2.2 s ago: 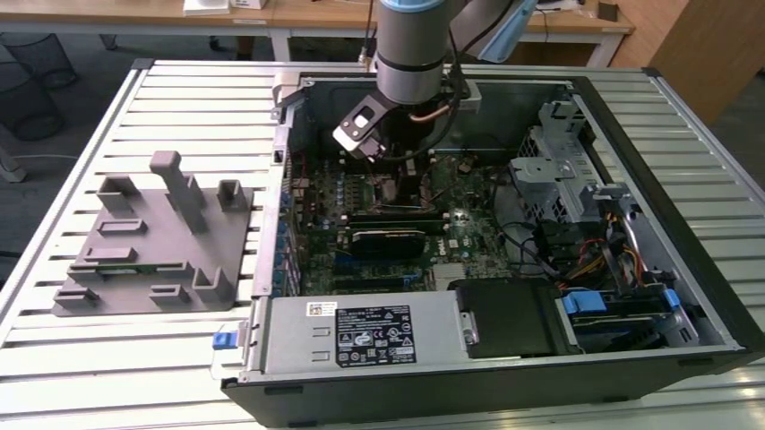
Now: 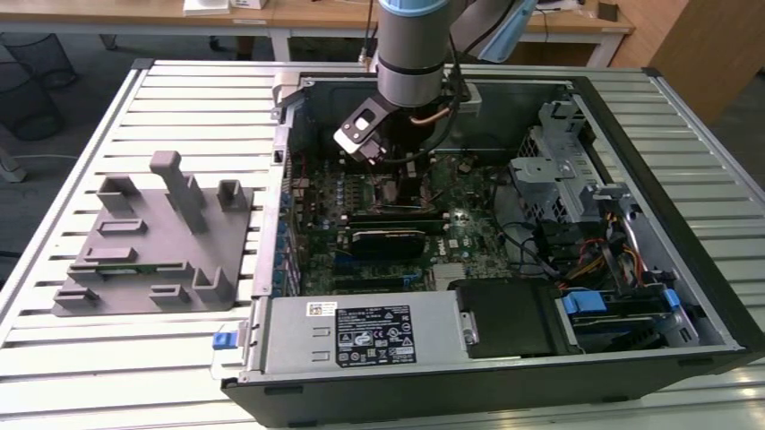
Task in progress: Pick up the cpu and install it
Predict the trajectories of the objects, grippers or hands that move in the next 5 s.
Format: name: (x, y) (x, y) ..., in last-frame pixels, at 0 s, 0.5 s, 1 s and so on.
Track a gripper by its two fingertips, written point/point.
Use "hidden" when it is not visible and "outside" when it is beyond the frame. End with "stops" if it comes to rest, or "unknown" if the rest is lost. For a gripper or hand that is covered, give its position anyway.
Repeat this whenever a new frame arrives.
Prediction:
gripper: (402, 208)/(398, 187) (402, 209)/(398, 186) (402, 209)/(398, 185) (402, 207)/(398, 184) (402, 204)/(399, 183) (401, 199)/(399, 187) (401, 193)/(400, 191) stops

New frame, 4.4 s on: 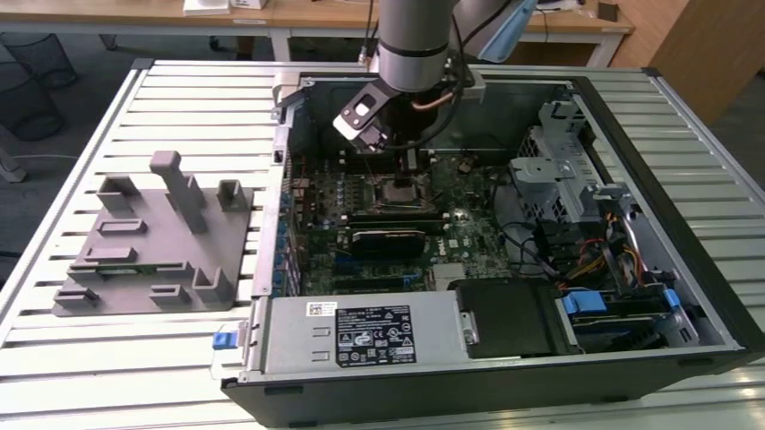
gripper: (401, 190)/(401, 189) (401, 189)/(401, 188) (401, 188)/(401, 187) (401, 187)/(401, 186) (401, 186)/(401, 186) (402, 185)/(402, 184) (402, 182)/(402, 182) (402, 185)/(402, 185) (402, 184)/(402, 184) (403, 178)/(403, 178) (404, 172)/(404, 172)

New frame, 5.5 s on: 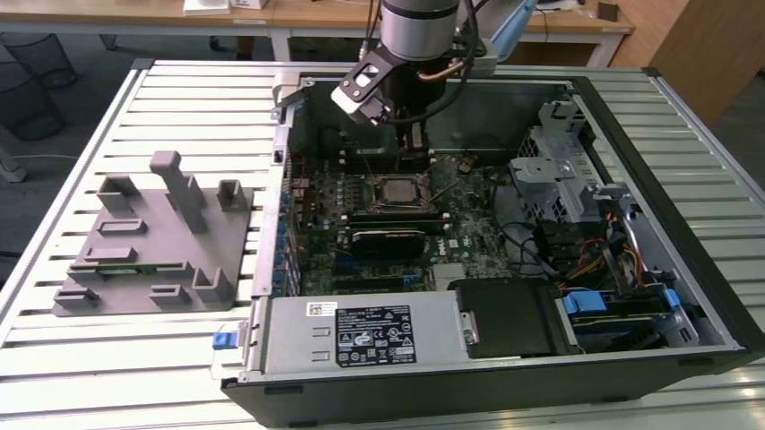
gripper: (404, 173)/(404, 172) (404, 175)/(404, 174) (405, 175)/(405, 175) (408, 175)/(408, 175) (414, 175)/(414, 174) (419, 175)/(419, 174) (422, 173)/(422, 173) (425, 171)/(425, 170) (433, 170)/(432, 170) (437, 170)/(437, 170) (441, 171)/(441, 170)

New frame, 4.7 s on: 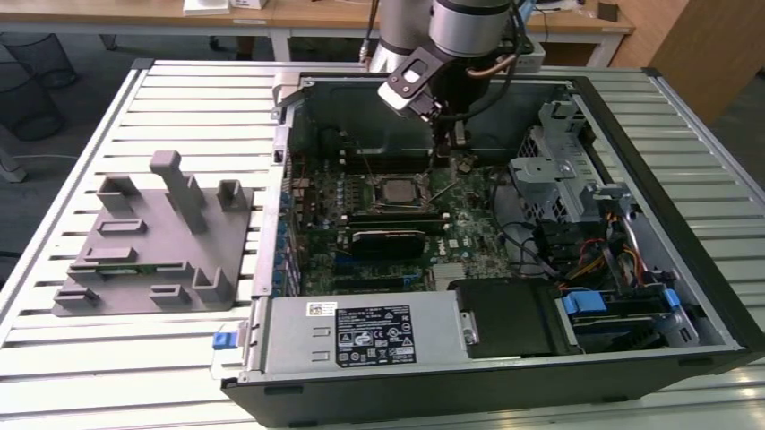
gripper: (438, 171)/(438, 170) (442, 171)/(442, 171) (445, 171)/(445, 171) (447, 170)/(446, 170) (448, 170)/(448, 169) (450, 169)/(450, 168) (453, 168)/(453, 168) (456, 168)/(456, 167) (458, 168)/(458, 167) stops

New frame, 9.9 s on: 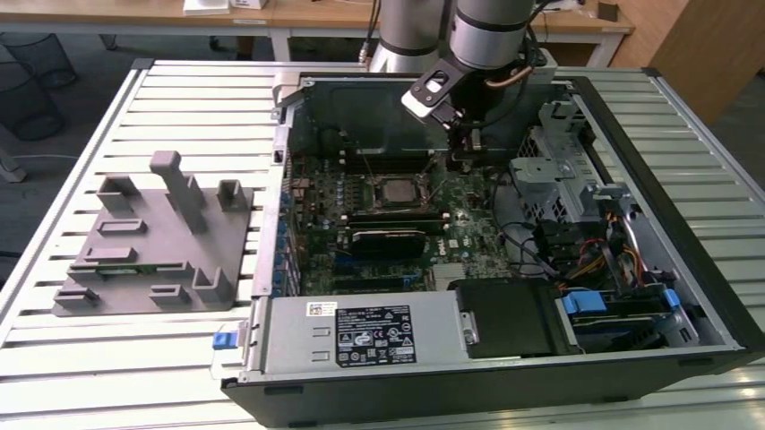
gripper: (452, 173)/(451, 173) (450, 173)/(450, 173) (448, 173)/(448, 173) (446, 173)/(446, 173) (445, 173)/(445, 173) (443, 173)/(443, 173) (441, 173)/(441, 173) (438, 173)/(438, 173) (436, 174)/(436, 173) (433, 174)/(433, 173) (429, 174)/(429, 174)

